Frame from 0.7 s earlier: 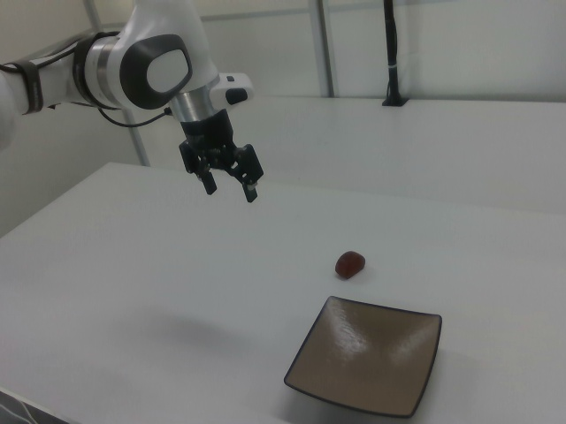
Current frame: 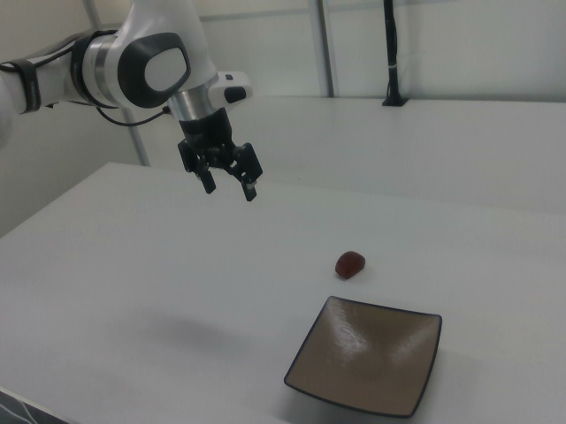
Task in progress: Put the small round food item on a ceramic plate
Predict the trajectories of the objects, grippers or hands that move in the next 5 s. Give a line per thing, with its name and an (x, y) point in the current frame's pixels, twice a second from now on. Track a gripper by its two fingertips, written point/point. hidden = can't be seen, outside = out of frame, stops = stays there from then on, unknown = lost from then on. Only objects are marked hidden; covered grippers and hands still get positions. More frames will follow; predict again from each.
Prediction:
gripper: (252, 198)/(215, 191) (249, 204)/(212, 197) (249, 198)/(214, 189) (273, 185)/(245, 172) (307, 196)/(285, 184) (340, 214)/(320, 202) (358, 217)/(339, 205) (363, 229)/(346, 217) (369, 245)/(352, 232) (365, 257)/(349, 241) (361, 266)/(346, 249)

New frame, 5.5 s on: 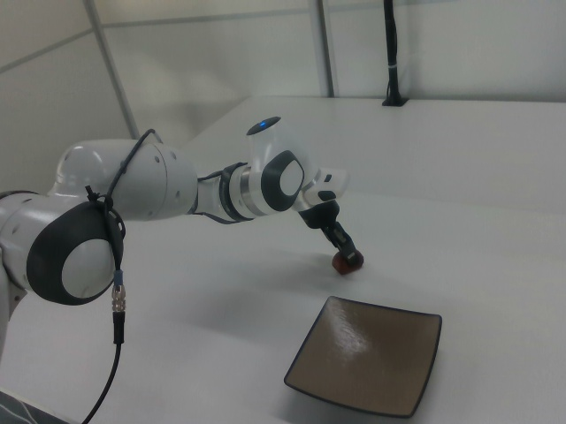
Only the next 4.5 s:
small dark red round food item: (348, 261) (344, 270) (340, 278) (336, 286) (347, 323) (355, 352) (352, 352) stops
gripper: (356, 262)/(351, 258) (354, 245)/(351, 243) (341, 231)/(337, 230) (343, 282)/(339, 280) (358, 339)/(354, 337) (374, 351)/(357, 344) (388, 332)/(347, 316) (362, 307)/(321, 290) (322, 248)/(282, 231) (260, 217)/(224, 203)

